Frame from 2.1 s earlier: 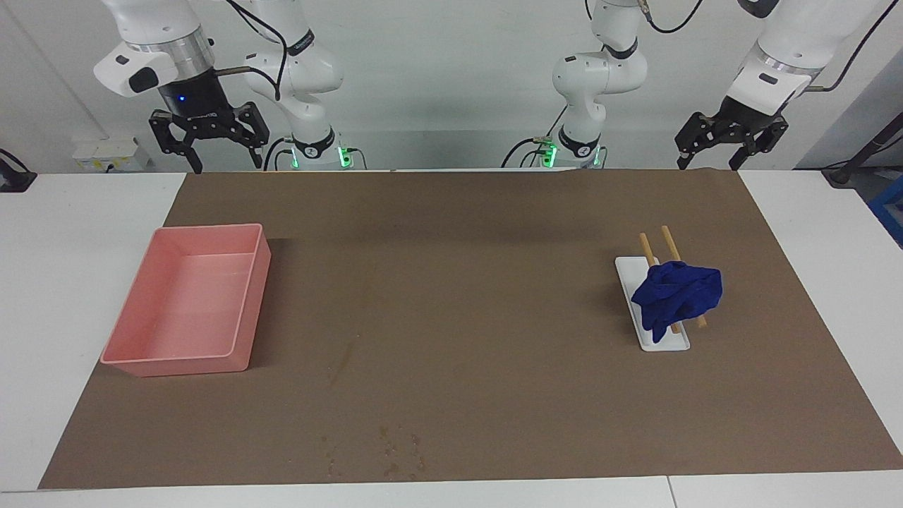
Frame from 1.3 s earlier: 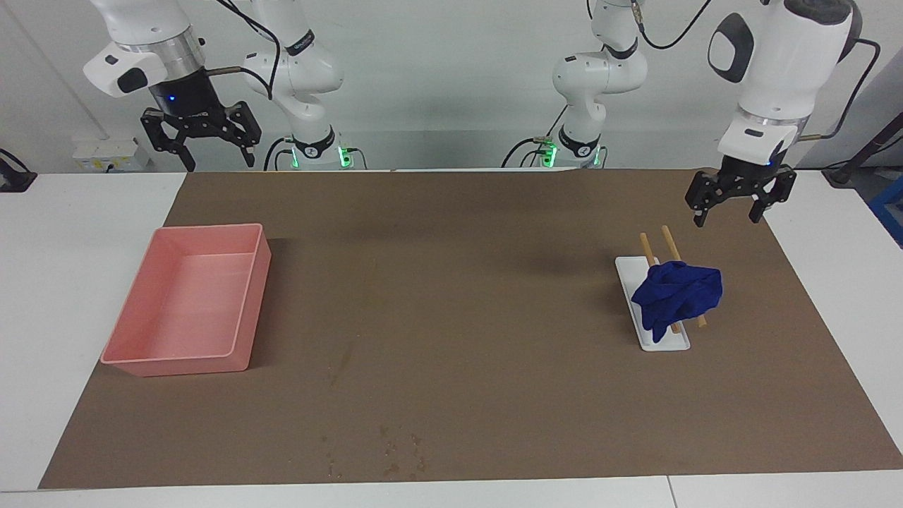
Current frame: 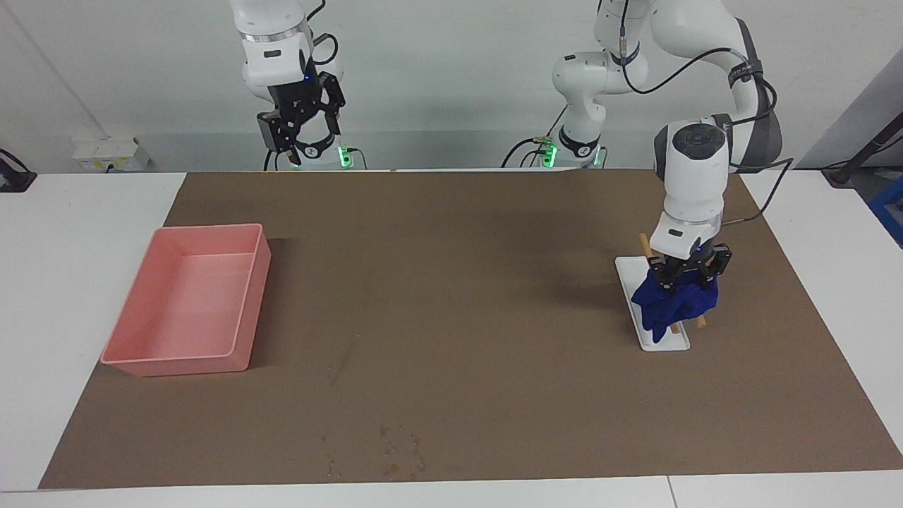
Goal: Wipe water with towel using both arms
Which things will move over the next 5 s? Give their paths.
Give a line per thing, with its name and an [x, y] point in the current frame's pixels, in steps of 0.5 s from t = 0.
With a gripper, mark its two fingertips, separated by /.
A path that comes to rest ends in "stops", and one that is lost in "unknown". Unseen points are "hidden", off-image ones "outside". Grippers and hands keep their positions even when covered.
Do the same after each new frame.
blue towel: [674, 298] [673, 298] [656, 287] [606, 263] [542, 240] [521, 228] [500, 206] [495, 201] [492, 210] [464, 234] [431, 214]
robot's left gripper: [673, 293]/[703, 287] [690, 288]/[697, 286] [673, 257]/[676, 255] [627, 218]/[627, 215] [568, 194]/[568, 191] [525, 171]/[526, 168] [513, 163]/[514, 160] [511, 164]/[512, 161] [526, 174]/[528, 170] [568, 208]/[581, 190] [617, 220]/[650, 212]
robot's right gripper: [298, 162]/[334, 134] [331, 173]/[350, 139] [368, 183]/[382, 150] [426, 193]/[436, 163] [474, 208]/[485, 178] [482, 237]/[495, 210] [499, 226]/[514, 199] [509, 219]/[514, 211] [502, 223]/[503, 221] [472, 223]/[472, 221] [425, 197]/[427, 195]

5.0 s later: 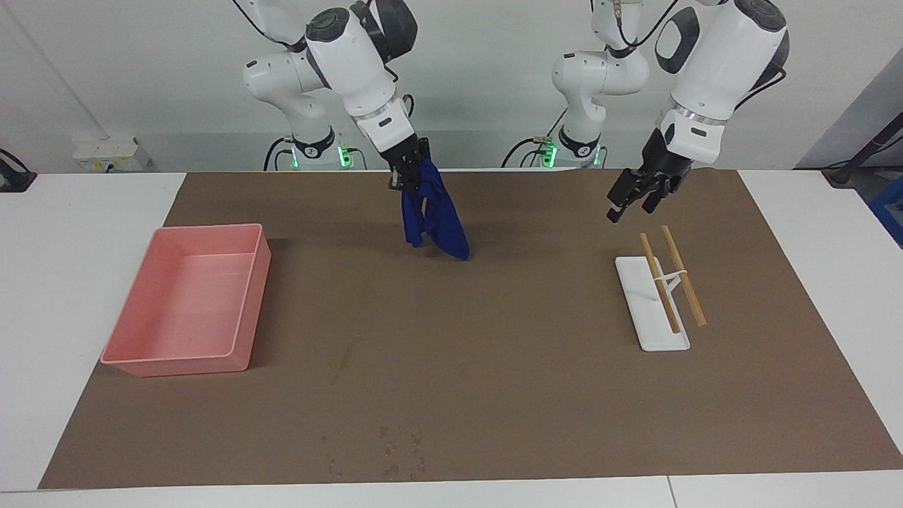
blue towel: [433, 213] [366, 241] [328, 272] [337, 307] [348, 327] [353, 332] [352, 332] [351, 326] [355, 314] [362, 295] [364, 278]
robot's left gripper: [616, 220]/[648, 211] [654, 195]/[699, 193] [673, 175]/[720, 174] [670, 179]/[718, 181] stops
robot's right gripper: [427, 197]/[428, 194] [354, 224]/[356, 221] [321, 253]/[322, 250] [327, 304]/[329, 302] [357, 336]/[358, 334] [379, 332]/[380, 330] [370, 334]/[372, 333] [369, 322]/[371, 320] [373, 303]/[375, 302] [386, 279]/[389, 277] [376, 244]/[379, 242]

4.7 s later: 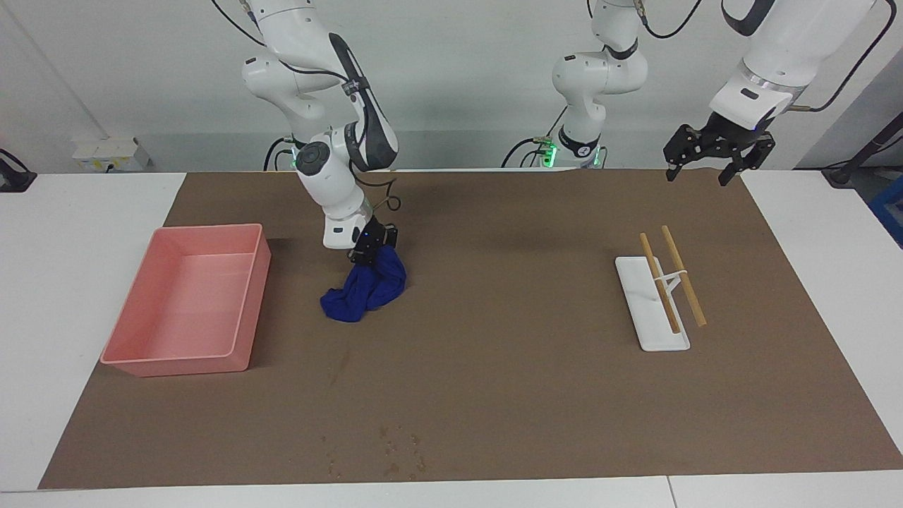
blue towel: [365, 286] [362, 272] [362, 253] [364, 239] [371, 214] [364, 206] [355, 219] [355, 259] [364, 294] [372, 313] [372, 316]
robot's right gripper: [386, 266]/[388, 264] [372, 237]/[374, 235] [374, 217]/[377, 215] [377, 198]/[379, 197] [378, 171]/[380, 170] [367, 165]/[370, 164] [353, 182]/[356, 181] [353, 244]/[355, 242] [381, 293]/[384, 292] [373, 328]/[375, 327] [367, 336]/[370, 335]

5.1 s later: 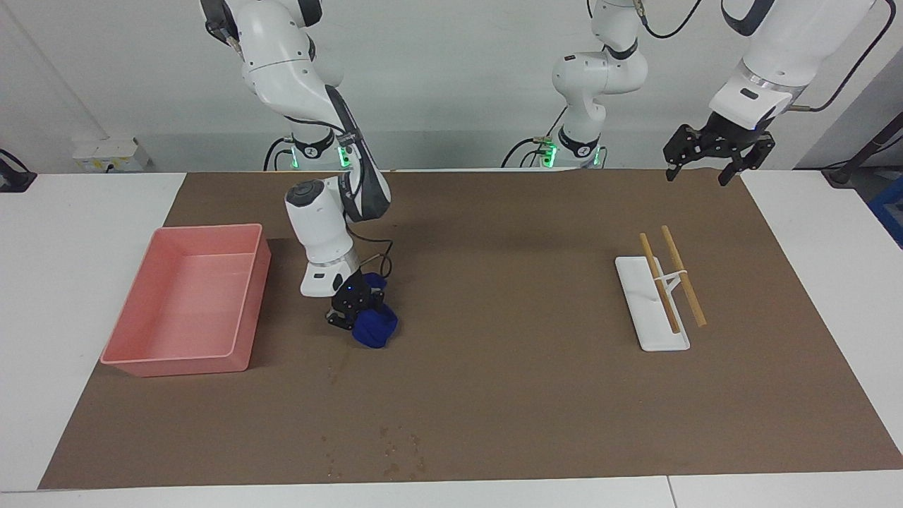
blue towel: [372, 316] [373, 316] [375, 306] [376, 295] [380, 275] [372, 253] [369, 243] [356, 234] [341, 238] [316, 203] [275, 191]
robot's right gripper: [367, 336]/[370, 335] [367, 335]/[370, 333] [371, 325]/[373, 323] [374, 309]/[377, 308] [379, 288]/[381, 287] [381, 264]/[383, 262] [377, 252]/[379, 251] [362, 228]/[364, 227] [338, 201]/[340, 200] [306, 164]/[309, 163] [260, 146]/[263, 145]

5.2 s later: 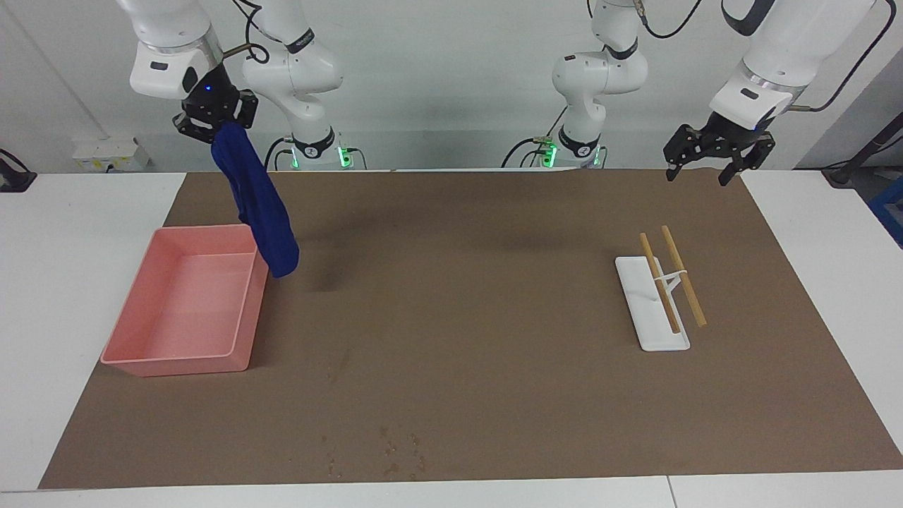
blue towel: [257, 200] [190, 206] [166, 231] [196, 264] [201, 284] [214, 308] stops
robot's right gripper: [235, 150]/[238, 148] [154, 165]/[158, 164] [127, 196]/[131, 194] [161, 236]/[164, 234] [158, 255]/[176, 244] [159, 244]/[202, 217] [231, 185]/[279, 164] [253, 144]/[302, 129] [239, 158]/[289, 146] [242, 187]/[294, 176] [243, 192]/[295, 180]

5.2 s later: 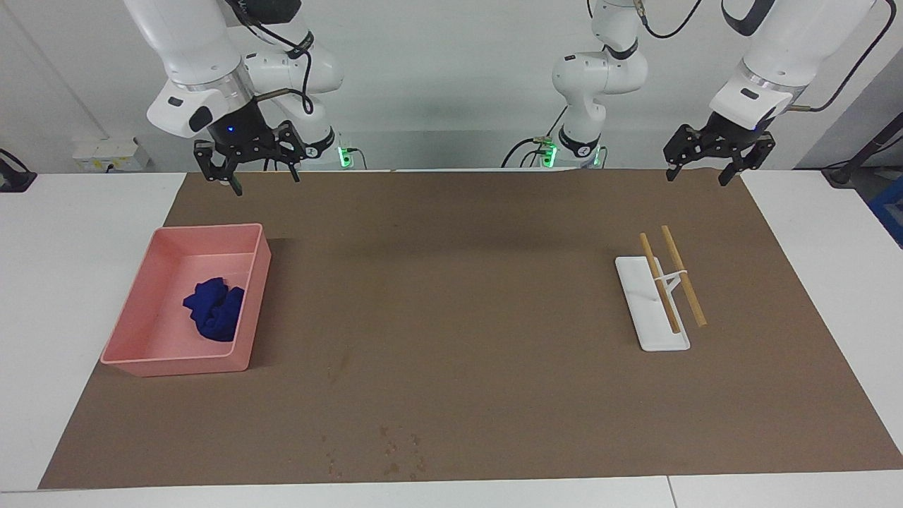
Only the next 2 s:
robot's right gripper: [242, 191]/[295, 179] [229, 192]/[283, 181] [219, 190]/[273, 181] [211, 190]/[266, 183] [218, 187]/[273, 178]

